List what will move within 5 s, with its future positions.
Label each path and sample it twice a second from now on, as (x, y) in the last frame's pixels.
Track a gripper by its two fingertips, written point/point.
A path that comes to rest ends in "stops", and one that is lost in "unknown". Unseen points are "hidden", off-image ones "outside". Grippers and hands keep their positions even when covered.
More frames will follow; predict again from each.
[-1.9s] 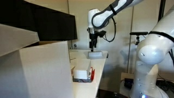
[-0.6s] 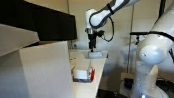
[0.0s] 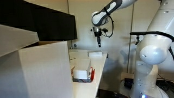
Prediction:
gripper: (100, 45)/(100, 47) (104, 44)/(106, 45) (93, 49)/(94, 50) (92, 48)/(91, 50) (92, 48)/(91, 50) (92, 48)/(91, 50) (92, 48)/(91, 50) (93, 49)/(92, 51) stops

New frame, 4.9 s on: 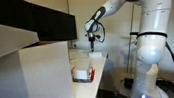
small white box: (95, 54) (95, 54) (95, 54) (95, 54) (95, 54) (92, 55) (91, 54) (90, 52) (90, 48) (88, 45) (85, 44)
gripper: (93, 49)/(93, 52) (93, 50)/(94, 52) (95, 51)/(96, 53) (96, 52)/(97, 53) (98, 52)/(99, 54) (94, 53)/(96, 54) (93, 52)/(94, 54) (93, 50)/(95, 51) (93, 46)/(95, 48) (91, 43)/(94, 44) (87, 42)/(90, 44)

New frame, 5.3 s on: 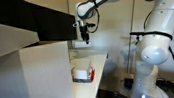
small white box: (82, 44) (75, 46) (68, 50) (63, 53) stops
gripper: (85, 42)/(87, 44) (78, 43)/(81, 45) (69, 47)/(72, 50) (63, 50)/(66, 53) (63, 49)/(66, 52) (68, 46)/(70, 48) (74, 42)/(78, 44) (78, 41)/(82, 42) (78, 41)/(82, 43) (77, 41)/(82, 43) (73, 44)/(79, 45)

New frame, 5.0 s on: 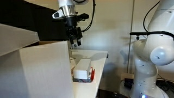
gripper: (73, 44)/(79, 45) (78, 49)/(87, 49) (78, 53)/(88, 53) (83, 57)/(95, 56) (95, 58)/(110, 57) (97, 58)/(111, 59) (86, 59)/(99, 61) (80, 60)/(92, 62) (77, 62)/(88, 63) (75, 62)/(86, 63) (74, 62)/(85, 63)

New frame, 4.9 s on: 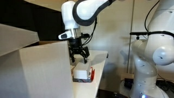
gripper: (74, 62)/(85, 63) (74, 62)/(85, 63) (75, 62)/(86, 62) (74, 62)/(86, 63) (74, 63)/(86, 63) (76, 64)/(88, 65) (76, 65)/(88, 65) (76, 65)/(88, 65) (76, 65)/(88, 65) (76, 64)/(88, 65) (77, 64)/(89, 64)

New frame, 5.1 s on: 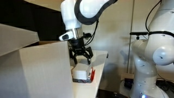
long white cardboard box: (82, 70) (82, 70) (83, 70) (83, 70) (83, 69) (81, 65) (76, 61) (71, 58) (67, 54) (65, 50) (65, 50)
gripper: (77, 64)/(89, 64) (78, 65)/(90, 65) (80, 67)/(92, 67) (81, 68)/(91, 68) (80, 67)/(91, 67) (77, 63)/(87, 63) (72, 58)/(81, 60) (67, 55)/(74, 57) (64, 51)/(70, 53) (62, 48)/(67, 51) (62, 47)/(66, 49)

